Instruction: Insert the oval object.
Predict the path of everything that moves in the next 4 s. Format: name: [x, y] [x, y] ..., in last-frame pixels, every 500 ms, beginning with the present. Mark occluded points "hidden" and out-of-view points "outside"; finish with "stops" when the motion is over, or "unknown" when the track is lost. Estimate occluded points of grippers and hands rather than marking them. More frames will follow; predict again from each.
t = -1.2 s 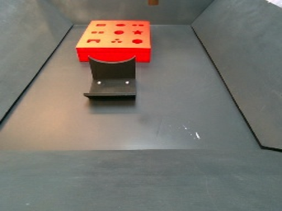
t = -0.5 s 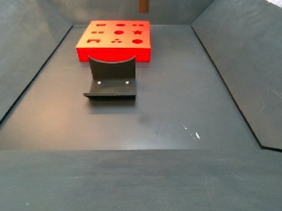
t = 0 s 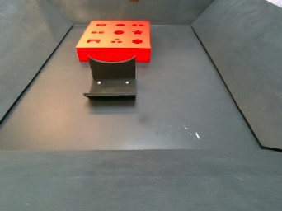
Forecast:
brown oval peg: [133, 1] hidden hidden [118, 1] [115, 4] [112, 9] [115, 10] [118, 12] [120, 12]

